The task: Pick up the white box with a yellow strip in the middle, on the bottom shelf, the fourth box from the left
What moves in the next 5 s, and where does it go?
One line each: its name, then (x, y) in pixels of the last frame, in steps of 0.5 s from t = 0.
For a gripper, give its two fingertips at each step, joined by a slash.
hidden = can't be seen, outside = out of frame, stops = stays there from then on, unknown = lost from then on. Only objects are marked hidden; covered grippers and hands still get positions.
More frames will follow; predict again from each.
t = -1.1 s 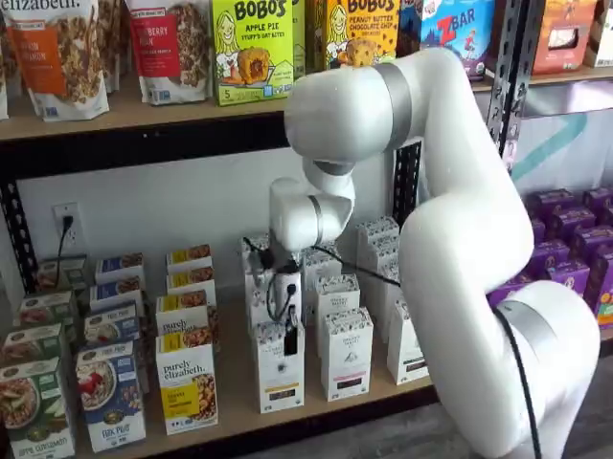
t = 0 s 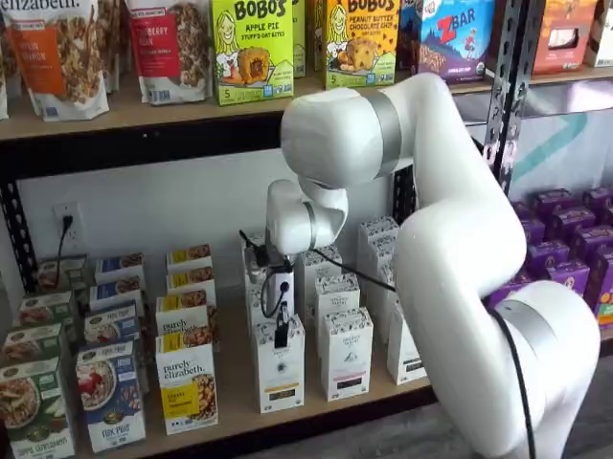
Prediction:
white box with yellow strip: (280, 364) (280, 364) (280, 364) (280, 364) (280, 364) (280, 365) (280, 366) (281, 369) (282, 377) (284, 383) (288, 382)
gripper: (280, 343)/(272, 315) (281, 347)/(273, 321) (284, 355)/(276, 329) (283, 358)/(276, 332) (285, 356)/(278, 336) (284, 356)/(278, 337) (283, 354)/(279, 339) (284, 354)/(279, 339) (285, 361)/(280, 345) (285, 367)/(280, 351) (289, 369)/(284, 352)

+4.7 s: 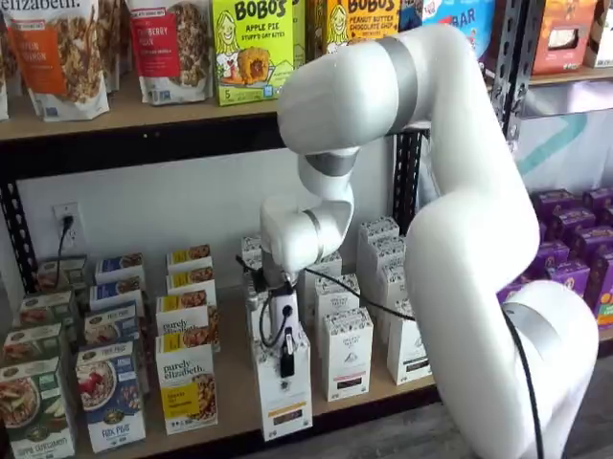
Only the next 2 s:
white box with yellow strip: (284, 384) (290, 381) (297, 375) (310, 363) (323, 350)
gripper: (287, 369)/(282, 352) (291, 367)/(286, 350) (300, 358)/(294, 340) (311, 344)/(304, 326) (329, 327)/(321, 310)

